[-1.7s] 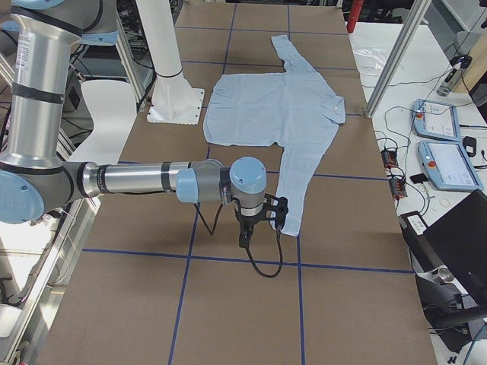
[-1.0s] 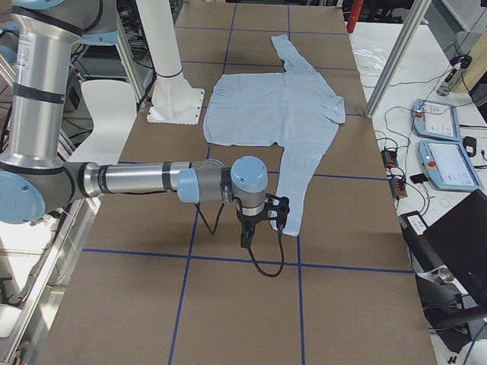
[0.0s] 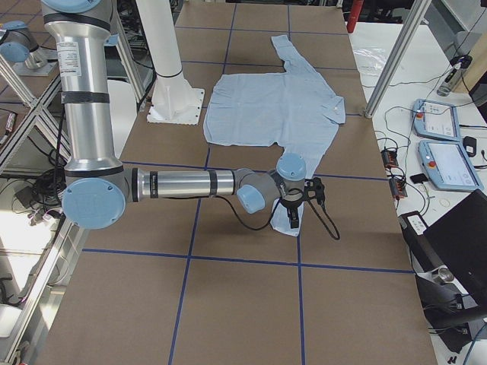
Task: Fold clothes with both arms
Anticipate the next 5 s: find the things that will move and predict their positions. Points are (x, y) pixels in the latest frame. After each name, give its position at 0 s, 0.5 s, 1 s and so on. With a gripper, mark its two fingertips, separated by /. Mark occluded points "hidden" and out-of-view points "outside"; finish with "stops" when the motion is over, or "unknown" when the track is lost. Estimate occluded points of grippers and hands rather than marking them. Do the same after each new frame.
light blue shirt: (279, 119) (279, 119) (279, 119) (279, 119) (278, 118) (277, 115) (276, 112) (274, 107) stops
robot's right gripper: (289, 203)/(293, 224) (282, 211)/(286, 231) (280, 216)/(283, 235) (278, 220)/(281, 235) (280, 224)/(280, 225) (289, 190)/(289, 190) (304, 129)/(304, 129) (298, 73)/(298, 73) (294, 63)/(294, 63) (289, 72)/(289, 72) (286, 59)/(289, 66)

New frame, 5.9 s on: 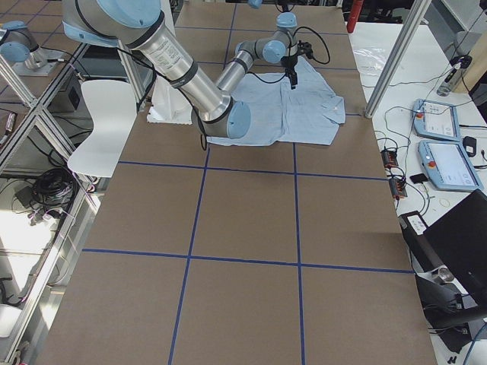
robot's left gripper: (287, 19)/(288, 25) (283, 29)/(284, 36) (282, 34)/(282, 39) (282, 37)/(282, 39) (283, 38)/(283, 38) (293, 36)/(293, 36) (302, 31)/(302, 31) (306, 36)/(306, 36) (301, 50)/(301, 50) (304, 82)/(304, 82) (291, 110)/(293, 111)
robot's right gripper: (288, 77)/(293, 89) (288, 92)/(294, 104) (288, 93)/(293, 106) (287, 94)/(293, 107) (290, 98)/(295, 111) (294, 117)/(300, 131) (298, 143)/(307, 158) (300, 158)/(309, 175) (300, 163)/(309, 180) stops

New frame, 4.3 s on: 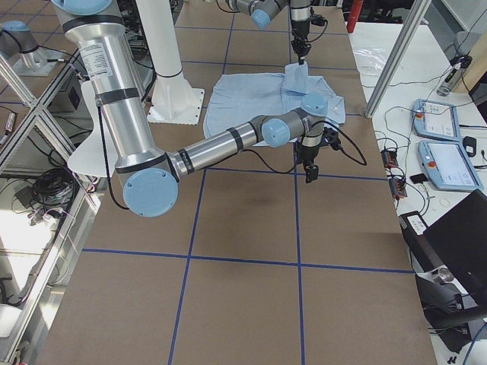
robot's left gripper: (301, 64)/(301, 64) (298, 101)/(298, 101) (286, 111)/(292, 114) (278, 99)/(285, 105) (268, 76)/(270, 83) (263, 66)/(264, 73) stops
robot's right gripper: (299, 164)/(308, 181) (299, 166)/(308, 183) (299, 163)/(307, 180) (291, 153)/(297, 171) (265, 144)/(268, 160) (231, 133)/(231, 147) (217, 134)/(216, 148) (214, 138)/(213, 149) (211, 140)/(210, 148) (209, 141)/(209, 146) (211, 142)/(211, 142)

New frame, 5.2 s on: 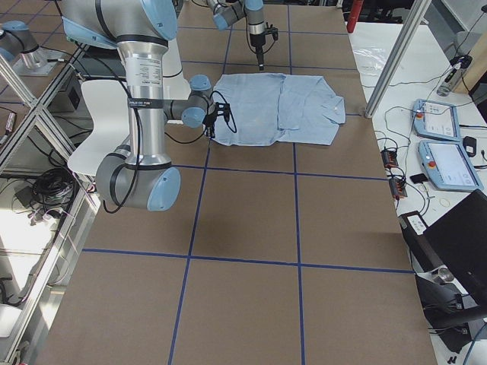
light blue shirt: (272, 109) (273, 109) (273, 109) (273, 109) (273, 109) (274, 109) (274, 109) (275, 108) (277, 108) (280, 108) (284, 108)
robot's left gripper: (260, 64)/(261, 71) (243, 64)/(245, 71) (229, 67)/(231, 75) (227, 70)/(229, 78) (226, 73)/(227, 80) (225, 75)/(226, 79) (225, 75)/(226, 79) (225, 77)/(226, 79) (225, 75)/(225, 75) (231, 69)/(231, 69) (236, 66)/(236, 66)
robot's right gripper: (213, 137)/(213, 137) (217, 131)/(217, 131) (219, 129)/(219, 129) (219, 128)/(219, 129) (220, 128)/(220, 128) (222, 128)/(222, 128) (222, 128)/(222, 128) (222, 128)/(222, 129) (225, 126)/(225, 126) (229, 123)/(229, 123) (232, 123)/(232, 123)

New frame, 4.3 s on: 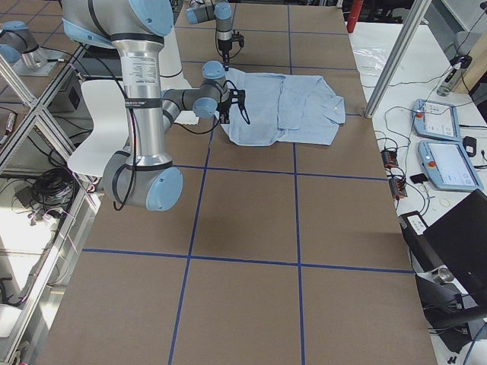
light blue shirt: (278, 108) (282, 108) (286, 108) (290, 109) (296, 109) (299, 108) (302, 108) stops
robot's left gripper: (227, 72)/(227, 72) (234, 67)/(234, 67) (239, 64)/(239, 64) (253, 56)/(253, 57) (273, 49)/(273, 49) (295, 54)/(295, 54) (314, 63)/(314, 63) (317, 67)/(317, 67) (316, 64)/(319, 69) (315, 58)/(319, 67) (313, 54)/(317, 62)
robot's right gripper: (228, 123)/(228, 123) (231, 123)/(231, 123) (236, 122)/(236, 122) (253, 118)/(253, 118) (281, 113)/(281, 114) (308, 115)/(308, 116) (321, 123)/(321, 123) (323, 128)/(323, 128) (319, 129)/(320, 135) (301, 125)/(302, 141) (284, 129)/(286, 144)

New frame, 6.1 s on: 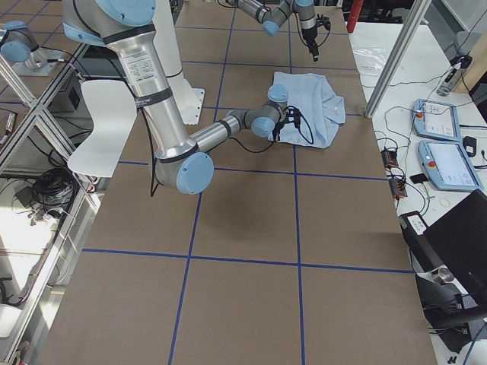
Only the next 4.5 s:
light blue shirt: (306, 109) (285, 120) (264, 130) (246, 139) (237, 142) (230, 144) stops
robot's left gripper: (311, 54)/(315, 62) (311, 52)/(315, 60) (309, 51)/(313, 58) (304, 53)/(308, 59) (299, 56)/(302, 63) (270, 74)/(274, 81) (243, 91)/(248, 99) (243, 96)/(248, 104) (244, 98)/(249, 105) (246, 102)/(246, 103)
robot's right gripper: (275, 139)/(275, 139) (262, 143)/(262, 143) (225, 137)/(225, 137) (182, 137)/(182, 137) (172, 126)/(172, 133) (195, 109)/(195, 125) (212, 101)/(211, 118) (215, 100)/(214, 117) stops

